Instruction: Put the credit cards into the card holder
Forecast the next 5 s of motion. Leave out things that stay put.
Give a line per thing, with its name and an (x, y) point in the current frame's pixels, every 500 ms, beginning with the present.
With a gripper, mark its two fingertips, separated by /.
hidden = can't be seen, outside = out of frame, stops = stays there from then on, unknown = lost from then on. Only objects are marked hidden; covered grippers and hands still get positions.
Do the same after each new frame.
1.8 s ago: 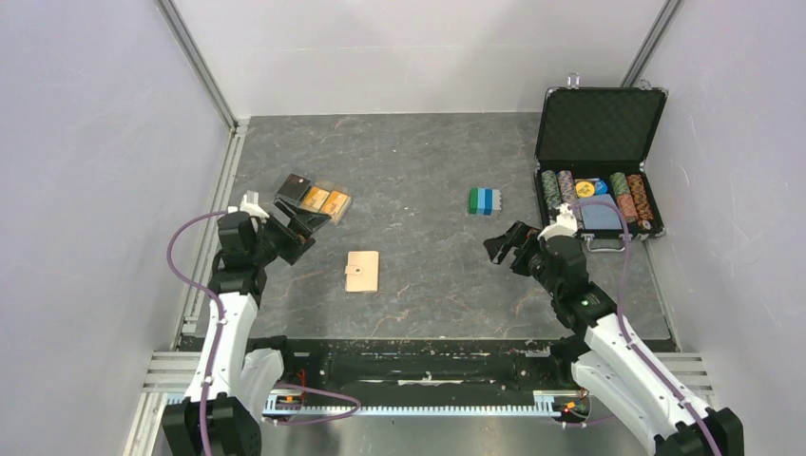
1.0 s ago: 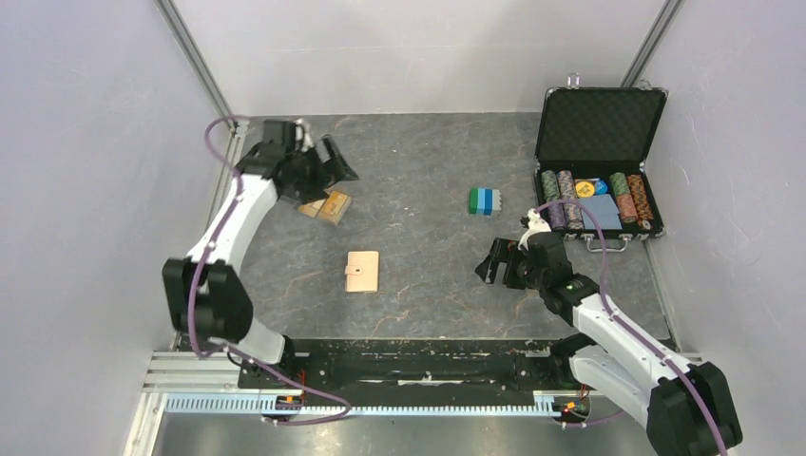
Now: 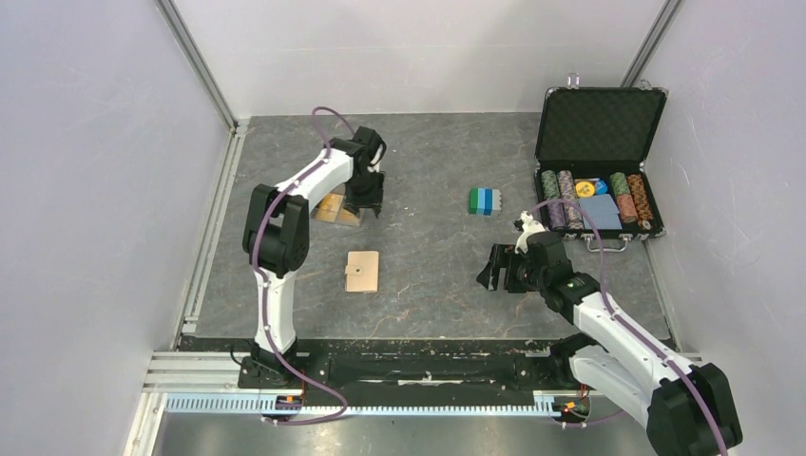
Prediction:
clear tray with black and orange credit cards: (325, 205) (374, 214) (414, 220) stops
tan card holder with blue sleeves: (361, 271) (361, 271) (361, 271) (361, 271) (361, 271) (372, 270) (396, 265) (434, 270) (444, 272) (448, 275) (451, 278)
robot's left gripper: (362, 216)/(379, 217) (439, 226)/(456, 228) (401, 196)/(430, 193) (337, 256)/(363, 242) (334, 271)/(361, 256) (357, 278)/(362, 276) (383, 275)/(383, 275) (422, 279)/(422, 279) (430, 279)/(438, 282) (438, 265)/(458, 274) (439, 273)/(448, 278)
robot's right gripper: (478, 278)/(503, 278) (477, 274)/(504, 273) (472, 275)/(498, 274) (474, 261)/(499, 256) (476, 261)/(503, 254) (475, 266)/(501, 261) (466, 268)/(490, 261) (450, 264)/(465, 258) (453, 263)/(453, 263) (456, 267)/(456, 267) (459, 269)/(459, 269)

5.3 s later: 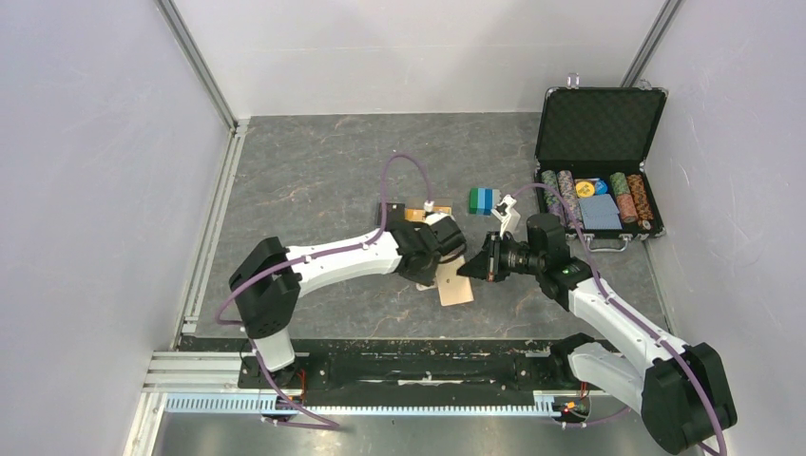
tan card holder with blue sleeves: (452, 280) (452, 280) (452, 280) (451, 277) (429, 259) (432, 258) (435, 267) (441, 262) (443, 258) (431, 264) (442, 248)
robot's left gripper: (415, 275)/(424, 278) (407, 275)/(427, 276) (418, 278)/(433, 277) (427, 286)/(429, 286) (429, 251)/(429, 251) (423, 237)/(423, 237) (425, 245)/(425, 245) (434, 241)/(434, 241) (438, 243)/(438, 243) (428, 235)/(446, 242) (404, 241)/(421, 242)
robot's right gripper: (459, 271)/(459, 271) (459, 272)/(459, 272) (459, 271)/(459, 271) (458, 267)/(458, 267) (449, 258)/(467, 251) (453, 239)/(470, 215) (452, 250)/(461, 221) (440, 266)/(448, 240) (443, 242)/(451, 232) (442, 241)/(442, 241) (452, 233)/(452, 233)

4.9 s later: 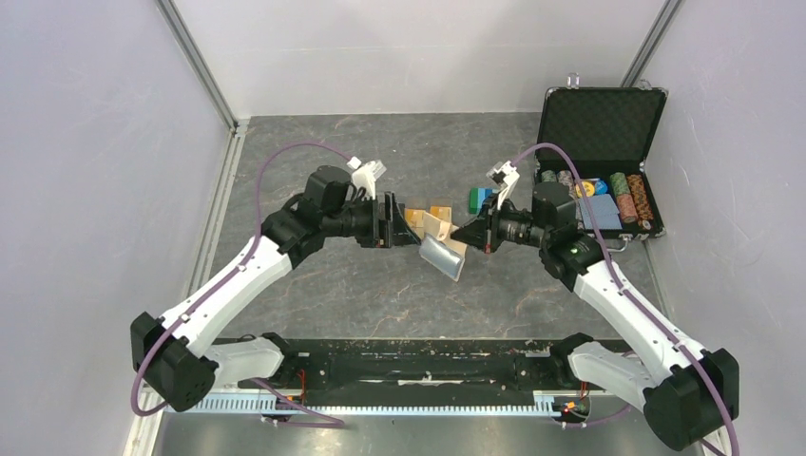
tan card holder with blue sleeves: (442, 248) (439, 251) (439, 251) (438, 251) (437, 260) (437, 258) (436, 261) (437, 264) (439, 266) (438, 263) (436, 256)
robot's left gripper: (401, 240)/(420, 240) (415, 240)/(428, 241) (422, 249)/(429, 249) (429, 238)/(437, 239) (438, 231)/(442, 232) (444, 237)/(444, 237) (419, 239)/(434, 239) (413, 251)/(429, 250) (421, 263)/(429, 262) (429, 254)/(438, 254) (437, 240)/(441, 240)
robot's right gripper: (452, 233)/(452, 233) (452, 233)/(452, 233) (452, 230)/(452, 230) (451, 234)/(451, 234) (448, 240)/(448, 240) (447, 238)/(447, 238) (447, 242)/(447, 242) stops

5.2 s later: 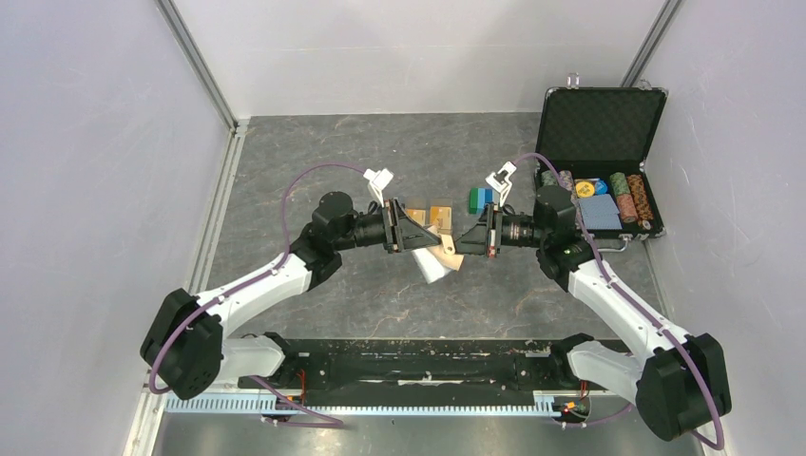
tan card holder with blue sleeves: (436, 254) (437, 256) (438, 257) (439, 260) (439, 260) (440, 264) (438, 274) (432, 284) (435, 285) (440, 285) (447, 263)
robot's left gripper: (436, 241)/(440, 240) (427, 251)/(437, 247) (437, 247)/(443, 242) (445, 246)/(447, 246) (437, 258)/(448, 261) (411, 249)/(435, 255) (430, 244)/(444, 253) (438, 251)/(438, 251) (439, 258)/(439, 258) (446, 257)/(446, 257) (418, 245)/(433, 242)
robot's right gripper: (447, 247)/(447, 247) (449, 238)/(449, 238) (450, 240)/(450, 240) (448, 242)/(448, 242) (447, 241)/(447, 241) (447, 246)/(447, 246) (446, 251)/(446, 251) (447, 253)/(447, 253) (450, 249)/(458, 246) (446, 267)/(451, 260) (449, 259)/(449, 259)

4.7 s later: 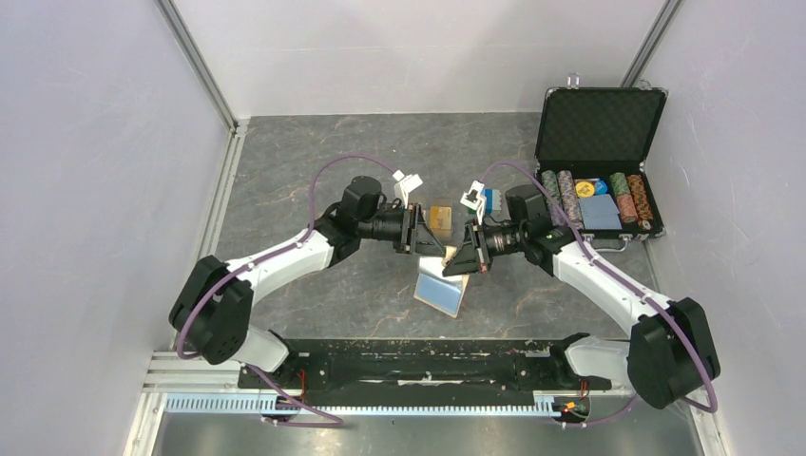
tan card holder with blue sleeves: (443, 281) (451, 245) (448, 227) (444, 243) (440, 259) (444, 269) (443, 268) (442, 286) (441, 300) (447, 304) (450, 308)
robot's left gripper: (442, 252)/(448, 253) (404, 253)/(417, 245) (433, 239)/(433, 236) (433, 236)/(433, 236) (422, 259)/(422, 259) (428, 269)/(428, 269) (430, 267)/(430, 267) (429, 279)/(429, 279) (421, 298)/(432, 296) (413, 287)/(431, 289) (402, 281)/(421, 285)
robot's right gripper: (444, 271)/(444, 271) (456, 237)/(456, 237) (455, 219)/(455, 219) (455, 223)/(468, 223) (456, 237)/(474, 234) (455, 246)/(469, 241) (470, 259)/(492, 253) (474, 247)/(496, 237) (453, 279)/(456, 277) (451, 288)/(452, 288) (455, 292)/(455, 292)

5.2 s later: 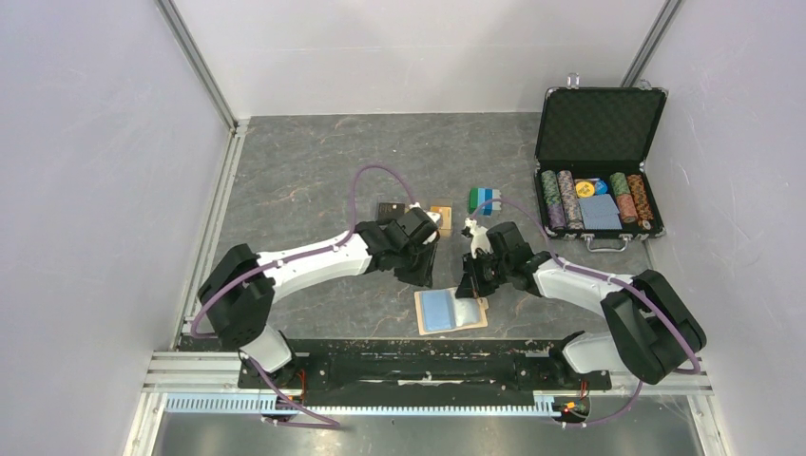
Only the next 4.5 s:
clear tray with black and orange credit cards: (414, 220) (414, 220) (414, 220) (414, 220) (414, 220) (413, 222) (414, 237) (415, 251) stops
robot's left gripper: (426, 284)/(431, 286) (433, 306)/(433, 306) (422, 294)/(430, 296) (368, 228)/(397, 222) (371, 216)/(381, 214) (375, 217)/(375, 217) (377, 247)/(377, 247) (371, 256)/(381, 253) (374, 257)/(379, 255) (384, 252)/(384, 252)
robot's right gripper: (456, 294)/(456, 294) (462, 298)/(462, 298) (470, 300)/(475, 298) (451, 280)/(466, 273) (458, 272)/(474, 267) (454, 262)/(470, 258) (439, 246)/(453, 244) (415, 248)/(429, 247) (401, 259)/(415, 258) (398, 261)/(412, 259)

